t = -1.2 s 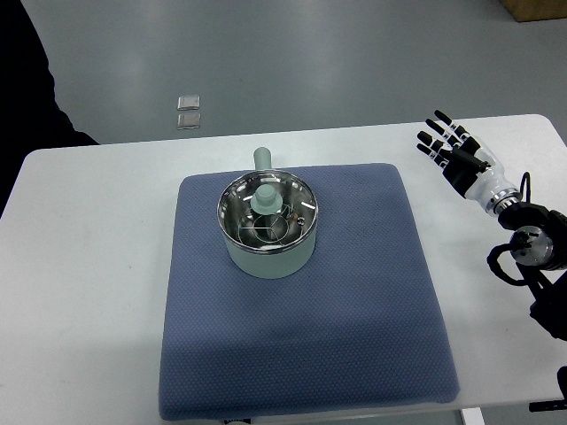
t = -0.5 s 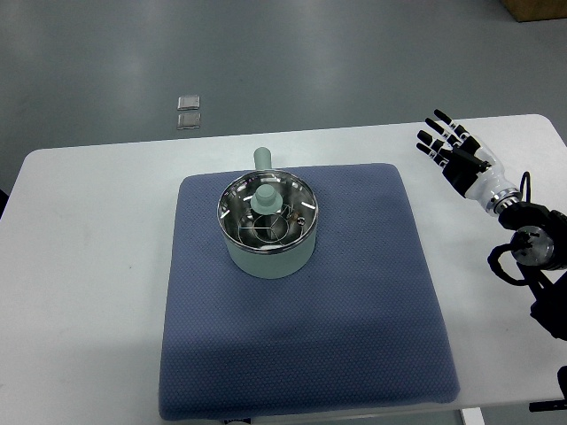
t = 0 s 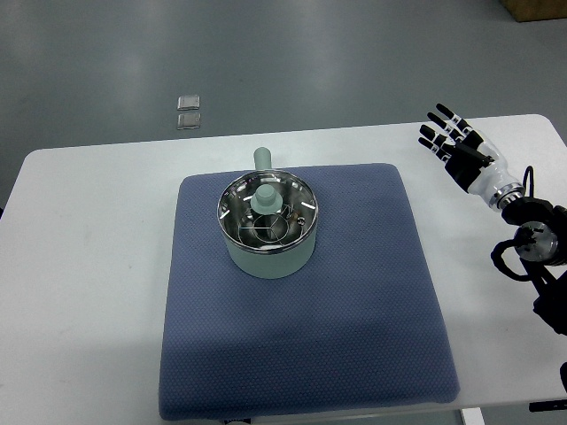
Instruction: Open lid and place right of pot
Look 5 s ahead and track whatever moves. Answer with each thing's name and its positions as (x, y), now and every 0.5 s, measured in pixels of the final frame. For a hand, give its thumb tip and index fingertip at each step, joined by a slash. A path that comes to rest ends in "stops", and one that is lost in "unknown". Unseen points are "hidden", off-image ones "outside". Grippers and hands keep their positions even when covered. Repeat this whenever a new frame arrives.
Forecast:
white and black robot hand: (422, 129)/(438, 105) (424, 126)/(440, 101) (417, 133)/(431, 103) (368, 135)/(360, 78) (338, 154)/(313, 101) (314, 175)/(277, 136) (290, 197)/(240, 170) (279, 203)/(233, 185) (274, 205)/(236, 193) (276, 203)/(242, 194) (277, 201)/(244, 194)

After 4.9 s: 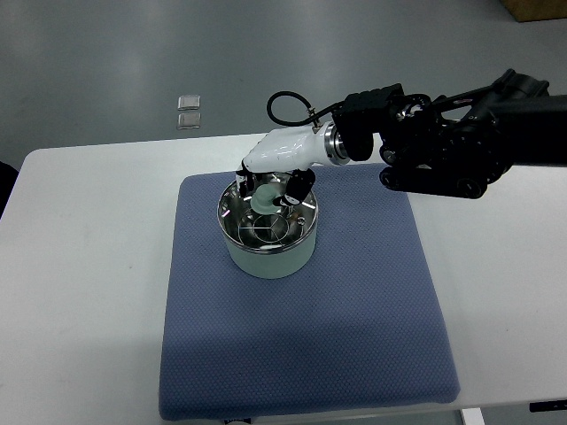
glass lid with green knob: (268, 210) (269, 208) (271, 206) (303, 189) (339, 180) (366, 216) (366, 238) (360, 245) stops
white and black robot hand: (276, 202)/(243, 194) (278, 199)/(249, 194) (280, 196)/(255, 194) (313, 180)/(289, 177) (351, 171)/(328, 167) (378, 208)/(357, 203) (378, 232)/(358, 226) (388, 215)/(364, 189) (416, 179)/(385, 121) (433, 123)/(442, 64) (431, 126)/(449, 97)

